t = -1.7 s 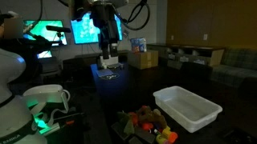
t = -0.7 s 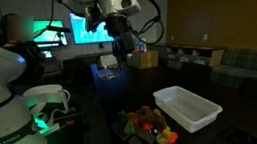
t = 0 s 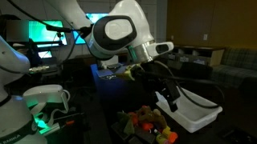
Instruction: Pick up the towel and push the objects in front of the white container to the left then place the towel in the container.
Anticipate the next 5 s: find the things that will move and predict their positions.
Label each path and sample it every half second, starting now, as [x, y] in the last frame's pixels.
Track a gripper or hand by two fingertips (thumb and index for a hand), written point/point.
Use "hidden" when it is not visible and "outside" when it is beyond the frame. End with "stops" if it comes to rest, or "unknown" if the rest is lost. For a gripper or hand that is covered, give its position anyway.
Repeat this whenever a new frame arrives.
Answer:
white towel: hidden hidden hidden hidden hidden hidden hidden hidden [126, 142] [127, 139] [128, 135]
brown plush toy: [152, 117] hidden hidden hidden [152, 117] [152, 117] hidden hidden [152, 117] [152, 114] [152, 111]
gripper: [175, 108]/[157, 102] outside/[167, 142] outside outside outside outside outside outside outside outside [128, 142]/[127, 142]

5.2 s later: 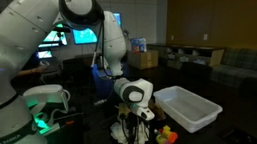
white towel: [129, 134] [135, 130] [138, 137] [137, 142] [125, 142] [112, 137] [102, 131] [101, 120] [104, 109] [106, 102] [107, 96]
operator's hand: [44, 65]/[47, 68] [41, 63]/[45, 66] outside [43, 63]/[47, 65] outside outside [37, 58]/[42, 61] [45, 57]/[49, 60] [50, 57]/[54, 60] [51, 55]/[55, 58] [47, 51]/[51, 55]
gripper: [128, 142]/[128, 142] [133, 138]/[133, 138] outside outside outside outside [103, 137]/[103, 137] [102, 123]/[102, 123] [104, 110]/[104, 110] [107, 103]/[107, 102] [108, 97]/[108, 97]

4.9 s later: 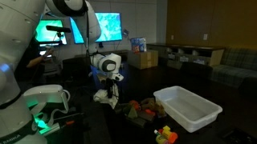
white towel: [106, 97] [111, 91] [112, 95] [118, 111] [124, 128] [124, 129] [119, 119] [116, 110] [113, 101] [111, 94] [112, 91]
green plush toy: [129, 110] [129, 110] [129, 110] hidden hidden [128, 108] [129, 104] [129, 101] [128, 99] stops
red-orange round toy: [134, 105] [134, 105] [134, 105] [134, 105] [134, 105] [134, 105] [134, 103] [135, 102] [135, 100] stops
dark rectangular block: [145, 116] [145, 116] [145, 116] [145, 116] [145, 116] [145, 116] [143, 115] [141, 114] stops
operator's hand: [47, 52]/[52, 56] [41, 44]/[46, 47] [35, 49]/[40, 51] [38, 58]/[42, 61] [43, 63]/[47, 66] [47, 63]/[51, 66] [52, 60]/[56, 63] [55, 58]/[58, 61] [57, 57]/[61, 59] [57, 54]/[60, 56] [49, 50]/[53, 52]
gripper: [107, 98]/[107, 98] [112, 92]/[111, 92] [113, 93]/[113, 93] [117, 113]/[117, 112] [125, 134]/[125, 134] [125, 133]/[125, 133] [121, 122]/[121, 122] [116, 109]/[116, 108] [114, 101]/[113, 100] [110, 94]/[110, 94] [111, 88]/[111, 87]

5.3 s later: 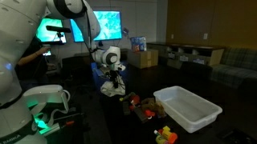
white towel: [113, 88] [128, 102] [157, 125] [185, 137] [196, 142] [193, 142] [181, 142] [168, 136] [155, 130] [148, 121] [140, 113]
brown plush toy: [153, 107] [153, 107] [153, 107] [153, 107] [153, 107] hidden [153, 107] [153, 106] [152, 105] [147, 101] [146, 98]
small red toy: [150, 114] [150, 114] hidden [150, 114] [150, 114] [150, 114] [150, 114] [147, 112] [143, 109] [135, 106] hidden
dark rectangular block: [141, 114] [141, 114] [141, 114] [141, 114] [141, 114] [141, 114] [141, 114] [137, 112] [132, 108] [128, 107] [122, 102]
yellow glue bottle: [161, 138] [161, 138] [161, 138] hidden [161, 138] [160, 138] [156, 135] [148, 129] [139, 123] [131, 118] [125, 113]
yellow block: [167, 130] [167, 130] hidden hidden [167, 130] [166, 130] [165, 129] hidden hidden [160, 116] [160, 116]
orange round piece: [173, 137] [173, 137] [173, 137] hidden [173, 137] [172, 137] [170, 135] [169, 131] [169, 126] [168, 124] [168, 124]
operator's hand: [45, 47]/[49, 50] [40, 50]/[44, 52] [39, 56]/[42, 59] [46, 65]/[50, 68] [48, 70]/[52, 73] [49, 68]/[53, 72] [49, 66]/[53, 69] [50, 65]/[54, 68] [53, 65]/[57, 68] [56, 63]/[60, 65] [60, 61]/[63, 63]
gripper: [114, 88]/[114, 88] [126, 99]/[126, 99] [158, 126]/[158, 125] outside outside outside outside outside [154, 134]/[153, 134] [148, 124]/[148, 124] [138, 114]/[138, 114]

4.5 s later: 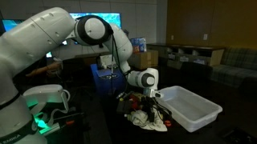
white towel: [148, 120] [139, 112] [131, 104] [125, 96] [128, 92] [133, 91] [146, 105] [163, 125] [175, 134] [175, 131] [167, 124]
white plastic container: [187, 108] [187, 108] [187, 108] [187, 108] [187, 108] [187, 108] [187, 108] [187, 108] [187, 108] [187, 106] [186, 101]
brown plush toy: [147, 101] [145, 97] [144, 93] [143, 90] [143, 90] [143, 90] hidden [143, 90] [143, 90] [143, 90] hidden
green plush toy: [127, 97] hidden hidden hidden hidden hidden [122, 92] stops
red-orange round toy: [134, 98] hidden hidden hidden hidden hidden [130, 86] stops
small red toy: [135, 106] hidden hidden hidden hidden hidden hidden [128, 92] stops
dark rectangular block: [127, 107] [121, 102] [115, 98] [111, 94] stops
yellow glue bottle: [131, 118] [124, 113] [118, 108] [114, 104] stops
operator's hand: [57, 62]/[61, 65] [60, 60]/[63, 63] [63, 58]/[66, 61] [64, 56]/[67, 58] [56, 50]/[60, 52] [50, 49]/[54, 52] [49, 58]/[53, 60] [53, 65]/[57, 68] [57, 67]/[61, 70] [59, 66]/[62, 69] [58, 63]/[62, 66]
gripper: [147, 124]/[147, 123] [137, 113]/[137, 113] [129, 105]/[129, 105] [125, 98]/[125, 97] [128, 92]/[128, 92] [135, 90]/[135, 90] [147, 104]/[147, 104] [166, 131]/[166, 130] [182, 141]/[181, 141] [183, 138]/[183, 138] [173, 128]/[173, 128]

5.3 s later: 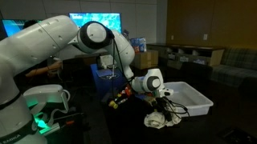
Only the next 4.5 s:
white towel: [162, 119] [150, 111] [137, 102] [132, 97] [136, 95] [139, 103] [128, 116] [111, 113] [102, 107] [103, 106]
operator's hand: [58, 61]/[62, 64] [59, 60]/[63, 62] [63, 57]/[67, 60] [61, 54]/[65, 57] [51, 50]/[55, 53] [41, 51]/[45, 54] [38, 52]/[42, 55] [42, 53]/[46, 55] [47, 56]/[51, 58] [52, 58]/[55, 60]
gripper: [167, 122]/[166, 122] [154, 115]/[154, 115] [140, 105]/[140, 105] [133, 99]/[133, 99] [138, 95]/[138, 95] [143, 104]/[143, 103] [132, 118]/[132, 117] [114, 114]/[114, 114] [105, 107]/[105, 107] [106, 105]/[106, 105]

